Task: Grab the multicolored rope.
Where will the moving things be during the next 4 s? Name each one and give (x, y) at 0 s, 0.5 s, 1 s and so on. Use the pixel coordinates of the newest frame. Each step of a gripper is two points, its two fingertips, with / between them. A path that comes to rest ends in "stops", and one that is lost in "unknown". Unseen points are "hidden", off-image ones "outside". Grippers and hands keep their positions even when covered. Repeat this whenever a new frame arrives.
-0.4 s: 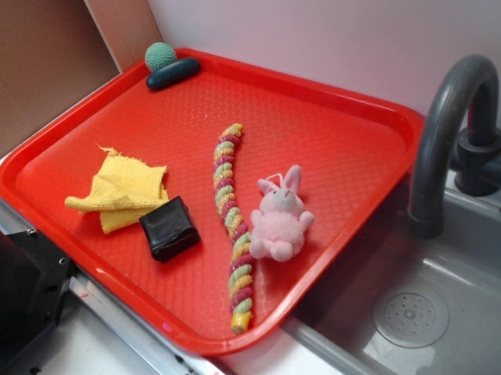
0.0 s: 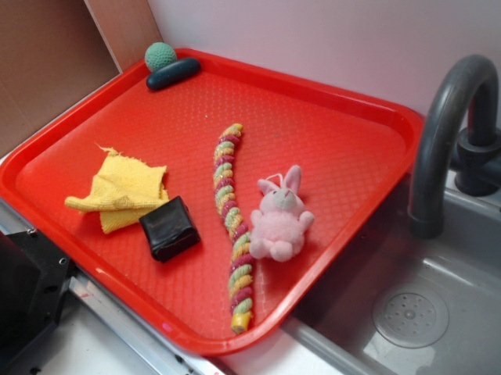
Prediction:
multicolored rope: (234, 225) (234, 225) (234, 225) (234, 225) (236, 226) (238, 227) (240, 228) (215, 165) (190, 102)
robot's right gripper: outside (8, 81)/(72, 77) (122, 115)/(183, 100) (181, 147)/(240, 141) (218, 177)/(272, 173) (227, 177)/(260, 172) (226, 179)/(248, 177) (197, 101)/(221, 96) outside

